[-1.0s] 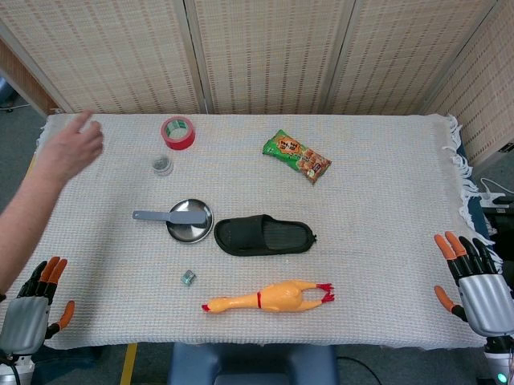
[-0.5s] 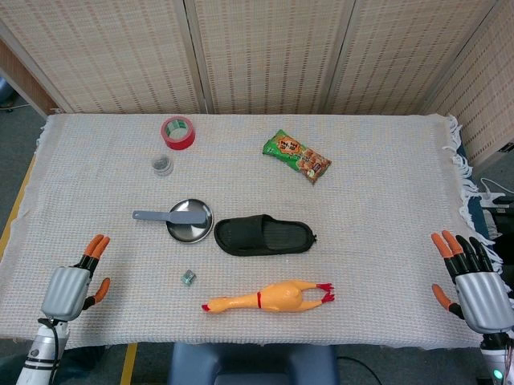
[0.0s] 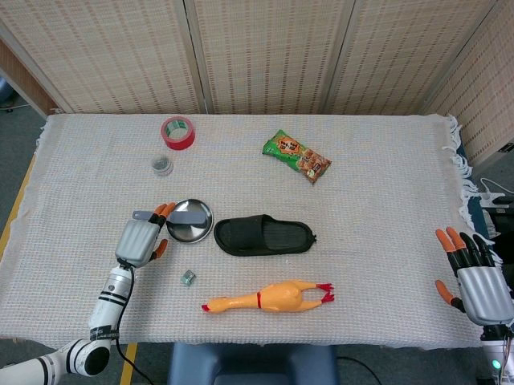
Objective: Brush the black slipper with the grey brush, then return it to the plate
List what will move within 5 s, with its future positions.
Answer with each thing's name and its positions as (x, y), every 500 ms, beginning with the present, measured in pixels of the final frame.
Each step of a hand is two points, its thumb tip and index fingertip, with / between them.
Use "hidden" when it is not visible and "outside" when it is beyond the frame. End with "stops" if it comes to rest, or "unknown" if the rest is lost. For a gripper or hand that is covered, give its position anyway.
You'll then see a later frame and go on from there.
grey brush: (172, 217) (172, 217) (172, 217) (171, 218) (171, 219) (171, 217) (171, 221) (180, 226) (196, 224) (212, 227) (222, 229)
left robot hand: (165, 241)/(173, 204) (181, 235)/(191, 204) (181, 229)/(191, 204) (177, 226)/(186, 208) (176, 225)/(185, 208) (175, 224)/(184, 206) (176, 229)/(185, 211) (185, 233)/(193, 216) (202, 231)/(210, 213) (217, 234)/(226, 217) (228, 236)/(237, 219)
right robot hand: (438, 282)/(438, 231) (441, 281)/(442, 230) (442, 281)/(443, 229) (441, 282)/(442, 231) (440, 283)/(441, 231) (439, 284)/(440, 232) (419, 274)/(410, 225) (374, 256)/(352, 222) (344, 251)/(321, 228) (334, 253)/(312, 234) (331, 253)/(310, 235)

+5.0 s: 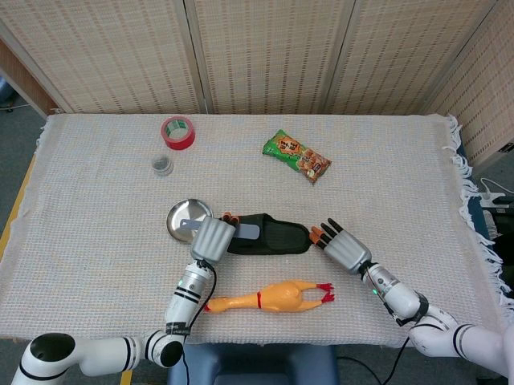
grey brush: (222, 229) (226, 228) (214, 223) (224, 227) (213, 219) (214, 221) (209, 221) (188, 217) (156, 215) (165, 225) (169, 216)
left robot hand: (228, 236)/(237, 219) (233, 235)/(242, 218) (220, 230)/(229, 213) (228, 235)/(237, 216) (217, 227)/(226, 209) (219, 229)/(228, 211) (214, 228)/(223, 210) (193, 226)/(201, 206) (161, 231)/(167, 203) (169, 233)/(176, 214) (180, 234)/(188, 204)
right robot hand: (331, 253)/(310, 235) (330, 253)/(309, 234) (331, 253)/(309, 234) (330, 253)/(308, 234) (330, 253)/(308, 233) (328, 253)/(305, 233) (328, 256)/(300, 231) (346, 249)/(318, 221) (368, 242)/(343, 210) (377, 241)/(353, 207) (379, 244)/(355, 210)

